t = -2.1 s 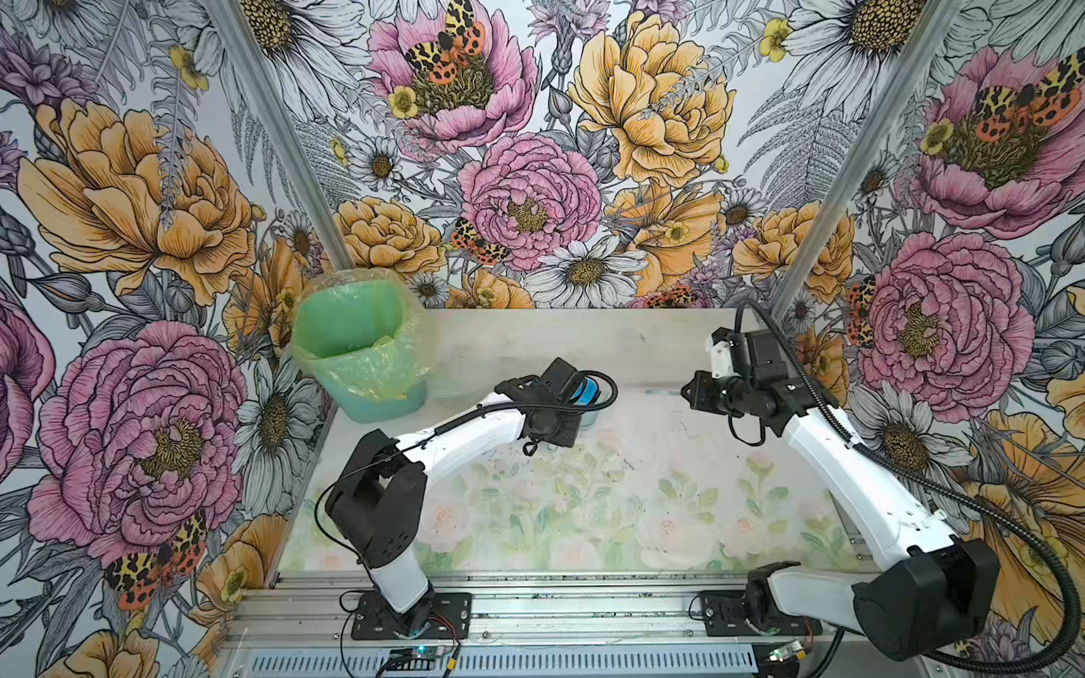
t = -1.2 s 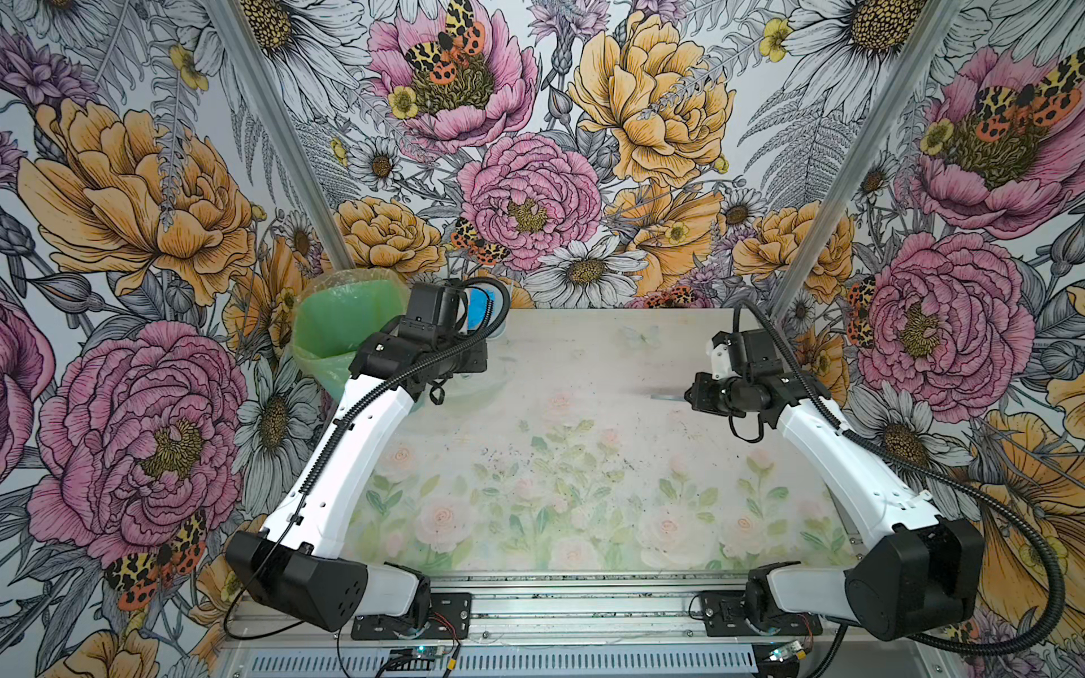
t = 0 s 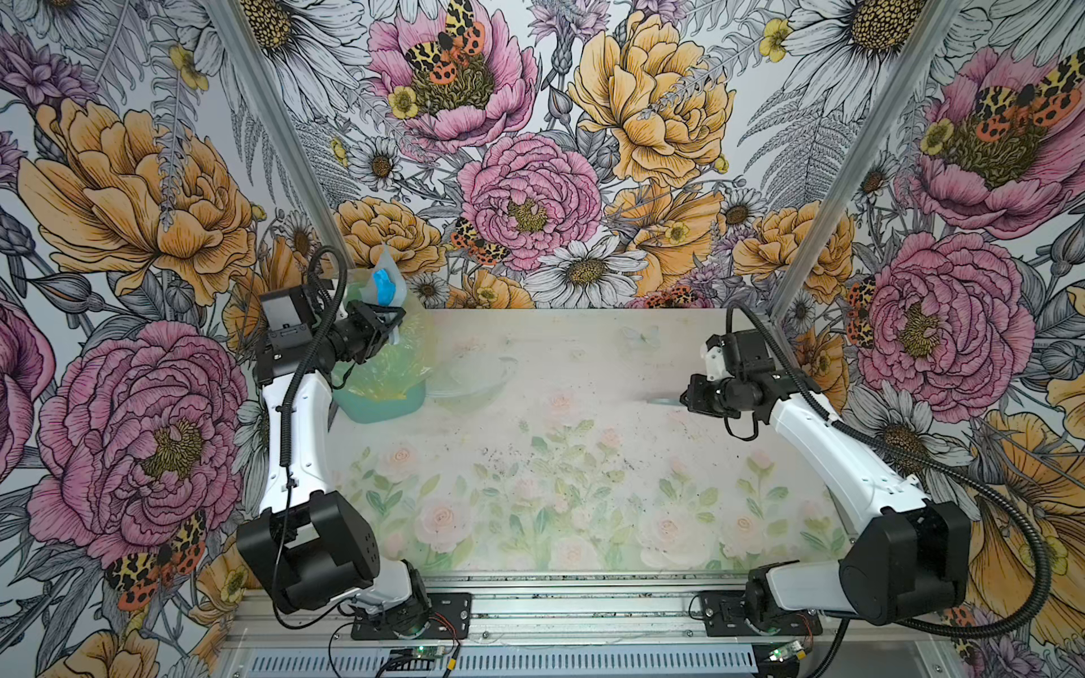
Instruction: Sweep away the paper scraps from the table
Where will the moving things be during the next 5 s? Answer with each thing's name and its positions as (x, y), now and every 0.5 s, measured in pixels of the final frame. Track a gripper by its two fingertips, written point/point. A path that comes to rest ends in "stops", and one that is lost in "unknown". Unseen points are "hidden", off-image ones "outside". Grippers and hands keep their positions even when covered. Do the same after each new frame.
grey-blue dustpan: (387, 288) (380, 279) (375, 276) (403, 278) (497, 300) (532, 339) (537, 368) (541, 385) (542, 398) stops
small grey-blue brush: (668, 400) (668, 403) (668, 406) (669, 398) (673, 371) (668, 359) (666, 364) (659, 381) (654, 395) (653, 402) (653, 405)
robot's left gripper: (400, 318)/(403, 312) (396, 305)/(397, 298) (394, 295)/(393, 288) (403, 295)/(404, 288) (500, 336)/(506, 332) (532, 374)/(540, 372) (531, 400)/(540, 398) (538, 419)/(546, 418) stops
robot's right gripper: (684, 399)/(690, 401) (682, 402)/(689, 403) (682, 406)/(689, 407) (683, 403)/(690, 405) (686, 375)/(693, 376) (674, 357)/(682, 357) (673, 368)/(680, 369) (664, 385)/(670, 386) (657, 395)/(664, 396) (657, 398)/(663, 399) (655, 405)/(662, 406)

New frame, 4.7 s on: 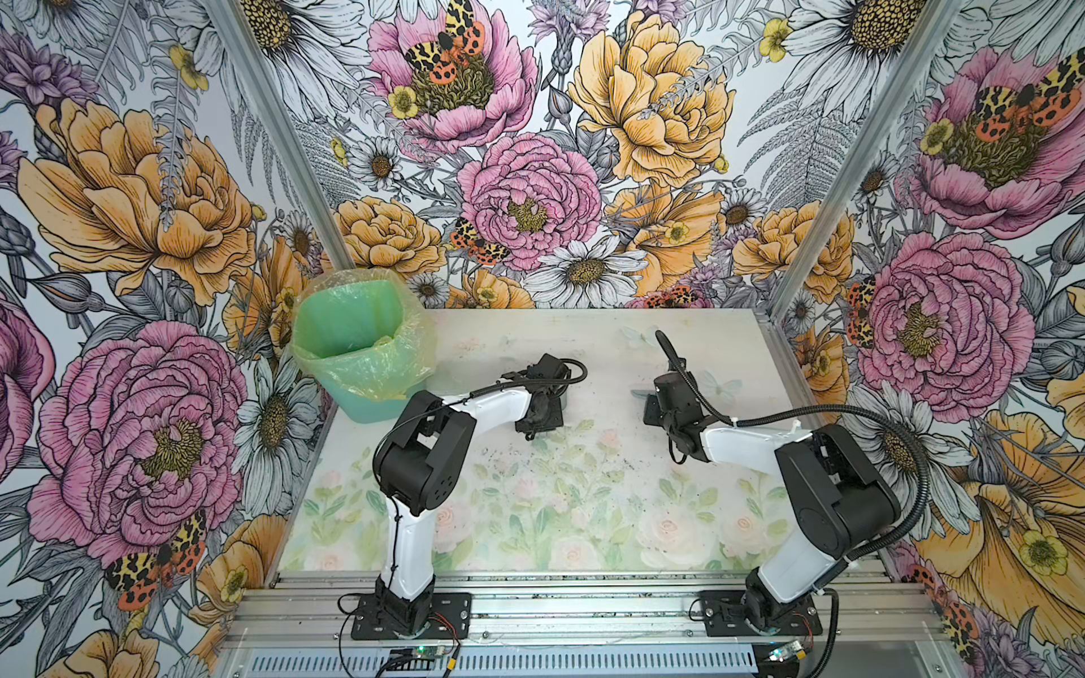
robot's left gripper: (542, 425)/(549, 424) (543, 426)/(552, 425) (540, 426)/(556, 424) (537, 425)/(563, 424) (524, 395)/(566, 392) (503, 385)/(549, 394) (427, 384)/(479, 383) (404, 403)/(452, 399) (403, 405)/(448, 402) (409, 400)/(453, 398) (410, 389)/(452, 386)
robot's right gripper: (656, 400)/(663, 401) (655, 407)/(662, 408) (651, 411)/(662, 413) (649, 420)/(666, 423) (648, 400)/(666, 401) (685, 373)/(706, 373) (713, 389)/(734, 390) (712, 384)/(732, 385) (718, 390)/(738, 392) stops

